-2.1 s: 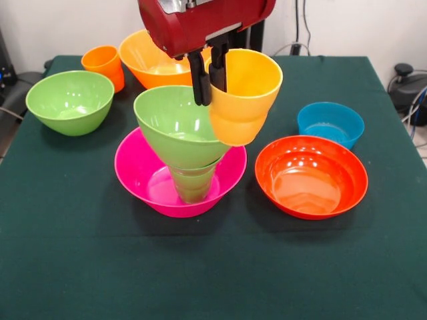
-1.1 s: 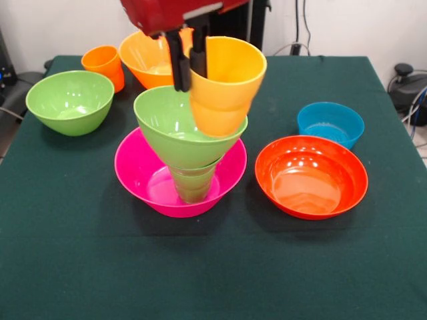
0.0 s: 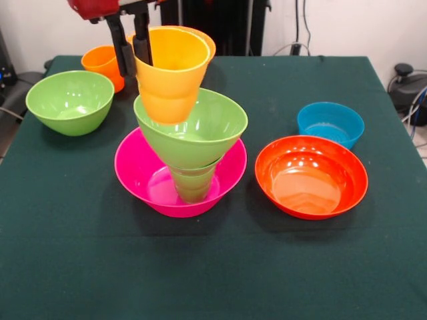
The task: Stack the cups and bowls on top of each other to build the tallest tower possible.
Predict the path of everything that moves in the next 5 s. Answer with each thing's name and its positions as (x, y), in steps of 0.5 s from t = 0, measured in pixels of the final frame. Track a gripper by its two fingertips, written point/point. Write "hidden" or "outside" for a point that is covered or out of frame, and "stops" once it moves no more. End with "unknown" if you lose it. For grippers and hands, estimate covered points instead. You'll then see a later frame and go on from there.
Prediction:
yellow plastic cup: (171, 73) (183, 73) (184, 74) (186, 79) stops
gripper: (140, 72)/(140, 72) (155, 71)/(155, 71) (156, 73)/(156, 73) (159, 78)/(159, 78) stops

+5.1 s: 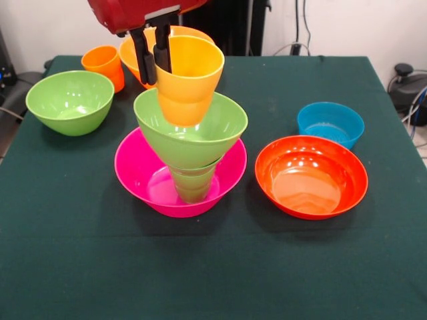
yellow plastic cup: (187, 80) (190, 83) (190, 87) (189, 88) (189, 88) (190, 88) (191, 88) (194, 87) (195, 88) (196, 92) (197, 97)
gripper: (160, 78)/(160, 78) (164, 82)/(164, 82) (163, 87)/(163, 87) (163, 87)/(163, 87) (163, 87)/(163, 87) (163, 87)/(163, 87) (164, 87)/(164, 87) (168, 87)/(168, 87) (169, 88)/(169, 88) (169, 91)/(169, 91) (170, 96)/(170, 96)

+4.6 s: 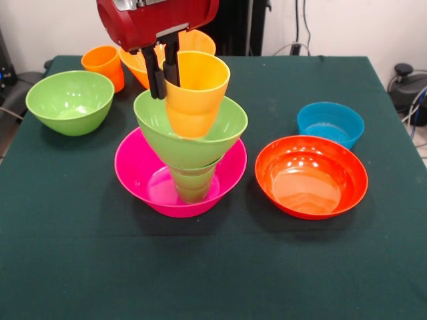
yellow plastic cup: (196, 93) (197, 98) (197, 102) (198, 102) (200, 102) (202, 101) (203, 100) (206, 99) (205, 97) (202, 96) (200, 95)
gripper: (170, 92)/(170, 92) (170, 97)/(170, 97) (170, 101)/(170, 101) (171, 101)/(171, 101) (174, 101)/(174, 101) (175, 99)/(175, 99) (176, 98)/(176, 98) (180, 98)/(180, 98) (181, 97)/(181, 97) (176, 96)/(176, 96) (175, 96)/(175, 96)

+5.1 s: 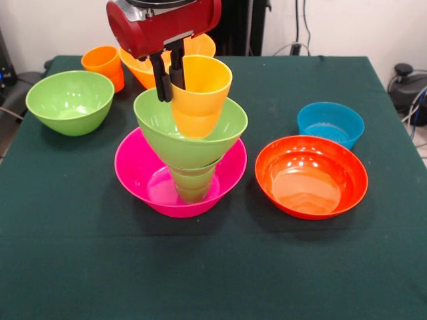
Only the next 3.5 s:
yellow plastic cup: (200, 95) (202, 94) (204, 94) (205, 96) (206, 97) (207, 99) (210, 105) (207, 110)
gripper: (175, 96)/(175, 96) (178, 95)/(178, 95) (181, 95)/(181, 95) (182, 96)/(182, 96) (183, 98)/(183, 98) (185, 101)/(185, 101) (188, 107)/(188, 107) (184, 114)/(184, 114)

